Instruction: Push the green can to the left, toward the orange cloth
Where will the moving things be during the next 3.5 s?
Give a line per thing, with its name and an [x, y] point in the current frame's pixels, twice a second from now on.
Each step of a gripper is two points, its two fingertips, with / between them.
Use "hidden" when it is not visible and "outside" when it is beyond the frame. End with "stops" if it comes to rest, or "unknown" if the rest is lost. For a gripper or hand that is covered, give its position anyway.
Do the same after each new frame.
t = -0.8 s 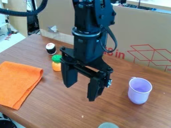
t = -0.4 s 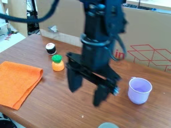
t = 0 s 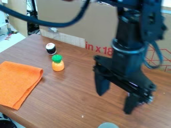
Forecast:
green can: [108, 127] [108, 127] [108, 127] [108, 127] [87, 126] [61, 123] [48, 119] [44, 118]
black robot gripper: [101, 95]/[127, 113] [134, 123]/[164, 126] outside outside outside [71, 127]/[94, 127] [58, 119]/[80, 126] [60, 98]/[82, 109]

